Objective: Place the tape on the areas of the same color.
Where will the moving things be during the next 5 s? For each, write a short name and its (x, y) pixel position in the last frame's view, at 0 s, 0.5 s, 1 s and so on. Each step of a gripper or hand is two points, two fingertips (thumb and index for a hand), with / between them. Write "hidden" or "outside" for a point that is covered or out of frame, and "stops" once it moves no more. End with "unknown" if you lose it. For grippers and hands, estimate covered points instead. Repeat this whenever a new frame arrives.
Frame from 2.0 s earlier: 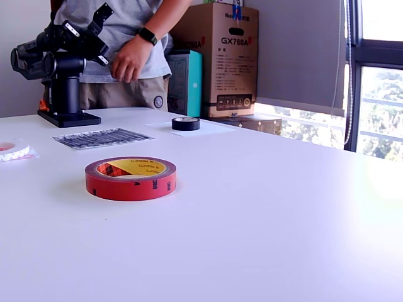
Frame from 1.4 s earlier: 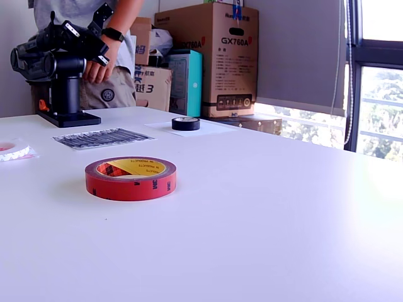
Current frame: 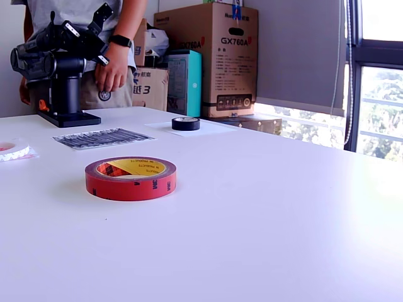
robot gripper: (103, 65)/(107, 64) (104, 55)/(108, 53) (115, 11)/(120, 8) (128, 19)/(133, 17) (140, 28)/(146, 25) (152, 36)/(159, 34) (157, 67)/(163, 65) (161, 98)/(168, 96) (171, 105)/(178, 103) (169, 115)/(179, 113) (169, 120)/(181, 117)
human hand on the right: (97, 83)/(101, 91) (134, 84)/(134, 92) (167, 78)/(166, 87) (216, 95)/(217, 101) (265, 111)/(268, 115) (314, 128)/(319, 128) (350, 146)/(356, 151) (387, 165)/(393, 174) outside outside outside

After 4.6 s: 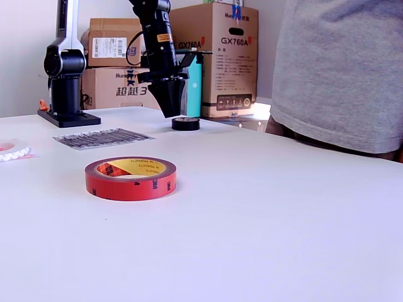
black tape roll: (186, 124) (186, 124) (186, 124) (186, 124) (185, 124) (186, 121) (183, 108) (146, 109) (99, 123) (101, 128) (101, 130)
robot gripper: (167, 118)/(178, 115) (170, 120)/(182, 118) (171, 123)/(184, 121) (171, 125)/(184, 123) (173, 125)/(182, 123) (175, 122)/(182, 120) (173, 110)/(180, 108) (133, 112)/(140, 109) (85, 123)/(92, 122) (86, 127)/(93, 126) (85, 127)/(95, 126)

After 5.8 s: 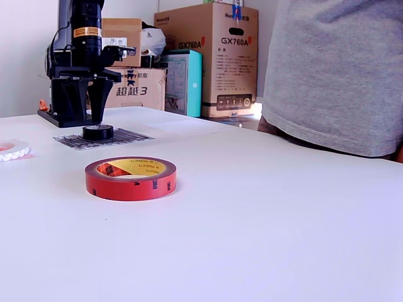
robot gripper: (81, 123)/(97, 122) (95, 83)/(116, 85) (101, 72)/(127, 74) (64, 44)/(91, 46) (0, 74)/(20, 76) (0, 130)/(19, 132) (3, 134)/(23, 135) (4, 138)/(25, 138) (4, 141)/(28, 142) (4, 145)/(30, 145) (4, 146)/(28, 146)
human hand on the right: outside outside outside (186, 14)/(149, 15) (243, 57)/(247, 67) outside outside outside outside outside outside

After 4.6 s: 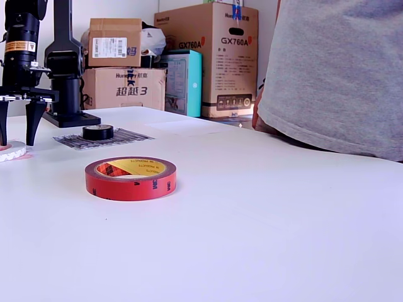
white tape roll: (3, 152) (3, 151) (2, 150) (2, 150) (12, 125) (83, 82) (148, 80) (185, 85) (194, 102) (194, 115) (192, 122)
robot gripper: (4, 145)/(30, 145) (5, 146)/(28, 146) (5, 147)/(25, 147) (6, 147)/(23, 147) (30, 125)/(44, 125) (101, 88)/(112, 86) (156, 84)/(164, 81) (188, 87)/(194, 84) (197, 101)/(202, 99) (196, 115)/(201, 112) (195, 121)/(200, 118)
human hand on the left: (258, 125)/(255, 130) (258, 125)/(255, 130) (258, 125)/(255, 130) (258, 125)/(255, 130) (258, 125)/(255, 130) (267, 124)/(264, 129) (289, 125)/(288, 131) (318, 130)/(317, 138) (315, 132)/(315, 140) (293, 126)/(291, 131) (288, 125)/(285, 130)

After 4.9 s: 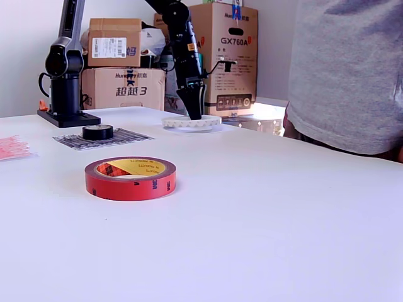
robot gripper: (195, 120)/(200, 118) (194, 122)/(200, 120) (197, 119)/(203, 117) (197, 95)/(205, 92) (175, 50)/(188, 50) (125, 25)/(148, 28) (97, 48)/(127, 49) (93, 82)/(124, 81) (88, 106)/(120, 104) (76, 132)/(108, 131) (70, 150)/(108, 149)

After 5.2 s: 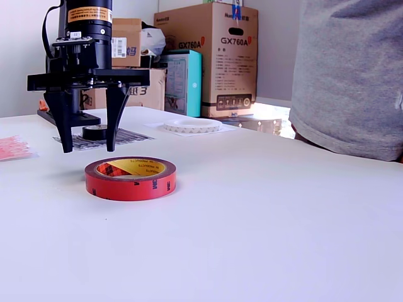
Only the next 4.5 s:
red tape roll: (131, 179) (131, 179) (129, 178) (127, 169) (127, 150) (80, 79) (33, 62) (19, 88) (6, 112) (3, 127)
robot gripper: (68, 152)/(111, 151) (68, 158)/(113, 157) (72, 175)/(110, 174) (81, 171)/(97, 169) (81, 152)/(97, 150) (38, 84)/(54, 82) (0, 64)/(11, 64) (0, 89)/(2, 89) outside outside
human hand on the right: outside outside outside outside outside outside outside outside (394, 165)/(400, 172) (393, 145)/(399, 148)
human hand on the left: outside outside outside outside outside outside outside (283, 126)/(281, 133) (262, 129)/(256, 134) (241, 129)/(232, 132)

